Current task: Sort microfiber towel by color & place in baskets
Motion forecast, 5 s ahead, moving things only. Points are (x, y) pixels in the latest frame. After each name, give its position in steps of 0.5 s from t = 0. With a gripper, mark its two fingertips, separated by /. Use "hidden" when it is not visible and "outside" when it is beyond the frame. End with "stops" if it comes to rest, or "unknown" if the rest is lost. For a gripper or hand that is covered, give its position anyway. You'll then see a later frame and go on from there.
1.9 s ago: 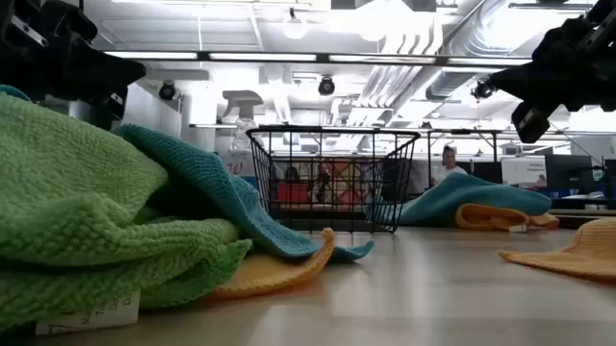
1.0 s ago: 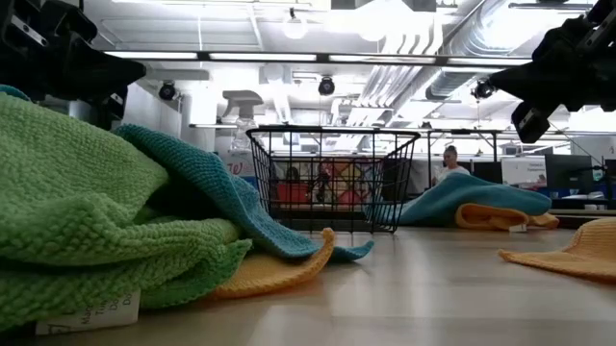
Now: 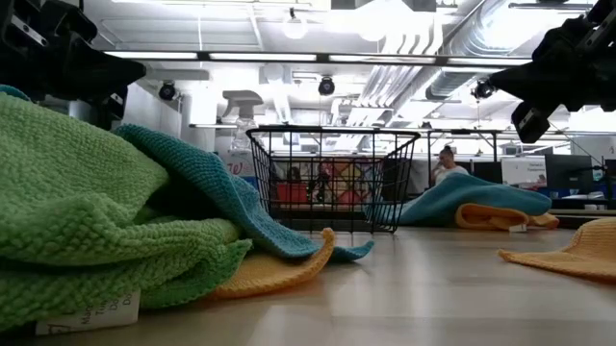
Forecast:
teal microfiber towel: (460, 200) (460, 200) (460, 200) (460, 200) (460, 200) (460, 200) (460, 200) (460, 199) (410, 135) (398, 60) (370, 86)
robot's right gripper: (491, 82)/(491, 82) (491, 82)/(491, 82) (491, 82)/(491, 82) (491, 82)/(491, 82) (480, 59)/(480, 59) (452, 86)/(459, 95) (442, 166)/(463, 177) (446, 177)/(452, 181) (410, 18)/(410, 18) outside outside

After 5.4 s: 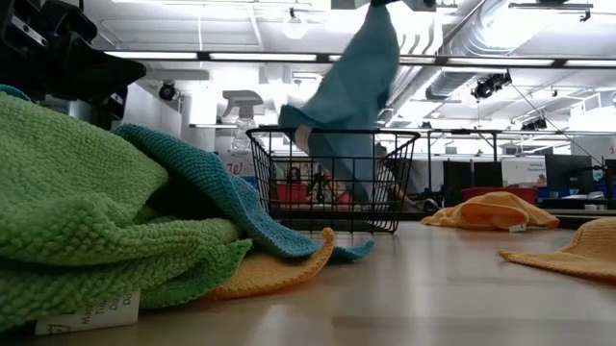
teal microfiber towel: (348, 108) (343, 147) (338, 187) (338, 197) (334, 209) stops
robot's left gripper: (143, 70)/(143, 70) (143, 70)/(143, 70) (143, 70)/(143, 70) (143, 70)/(143, 70) (143, 70)/(143, 70) (143, 70)/(143, 70) outside (166, 52)/(169, 38) (65, 178)/(89, 179) (60, 217)/(92, 218) (96, 210)/(99, 210)
robot's right gripper: (372, 8)/(372, 8) (323, 54)/(323, 54) (353, 126)/(355, 132) (342, 57)/(349, 82) (416, 53)/(416, 78) (440, 18)/(436, 49) outside/(407, 33) (392, 12)/(398, 40) (391, 23)/(396, 47) stops

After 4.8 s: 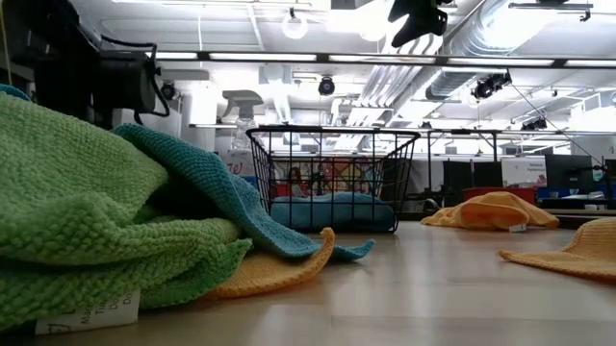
teal microfiber towel: hidden (166, 134) (238, 50) (333, 86) (330, 116) (328, 146) (330, 163) (332, 176) stops
teal microfiber towel: (192, 179) (192, 179) (192, 179) (192, 179) (192, 179) (192, 179) (192, 179) (192, 179) (192, 179) (192, 179) (197, 146)
robot's left gripper: (67, 221)/(91, 222) (172, 59)/(173, 59) outside outside (345, 66)/(345, 66) (348, 74)/(353, 62) (317, 72)/(325, 43) (223, 104)/(232, 87) (132, 101)/(96, 62) (140, 161)/(89, 145) (111, 147)/(106, 145)
robot's right gripper: (391, 25)/(395, 47) (383, 1)/(388, 27) outside outside outside outside outside outside outside outside outside

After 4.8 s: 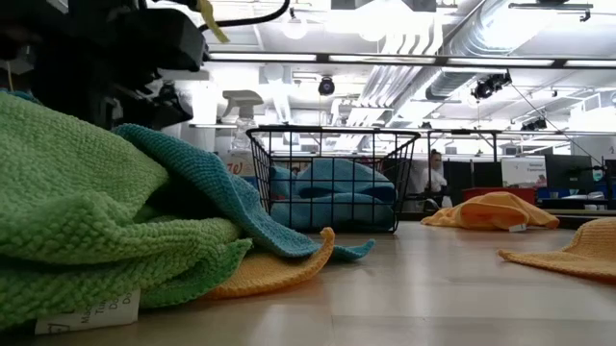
teal microfiber towel: (192, 179) (204, 98) (95, 40) hidden hidden hidden hidden hidden hidden hidden hidden
robot's left gripper: (138, 176)/(97, 167) outside outside outside outside outside (128, 57)/(134, 33) (132, 175)/(147, 175) (141, 189)/(154, 191) (139, 211)/(154, 212) (141, 139)/(152, 130)
robot's right gripper: outside outside outside outside outside outside outside outside outside outside/(399, 1) outside/(400, 3)

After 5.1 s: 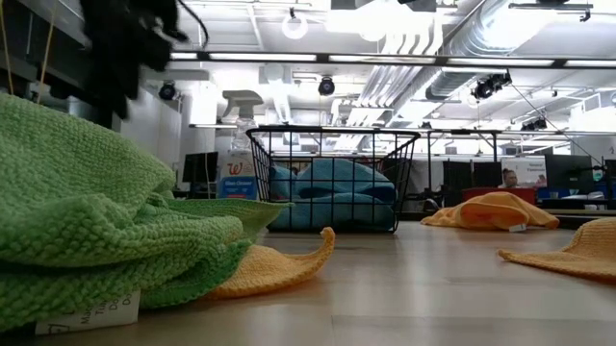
teal microfiber towel: hidden hidden hidden hidden (224, 23) (333, 91) (322, 150) (312, 164) stops
robot's left gripper: (126, 119)/(135, 103) outside outside outside outside (325, 56)/(325, 56) (318, 148)/(318, 148) (307, 110)/(313, 99) (207, 65)/(193, 29) (107, 70)/(4, 8) (43, 165)/outside
robot's right gripper: outside/(400, 3) outside/(399, 2) outside/(401, 4) outside/(402, 5) outside outside outside outside outside outside outside/(401, 3)

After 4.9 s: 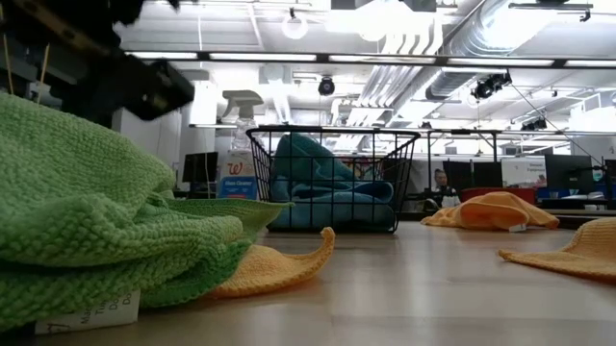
green microfiber towel: hidden hidden hidden hidden hidden hidden hidden (156, 172) (164, 46) (29, 33) (20, 48)
robot's left gripper: (50, 148)/outside (41, 49)/(33, 41) outside (142, 87)/(123, 62) (122, 140)/(98, 122) (143, 174)/(153, 173) (130, 215)/(138, 218) (159, 134)/(159, 134) outside outside outside
robot's right gripper: outside/(399, 1) outside/(404, 7) outside/(405, 8) outside/(405, 8) outside/(410, 14) outside/(403, 13) (373, 9)/(387, 25) outside/(390, 8) stops

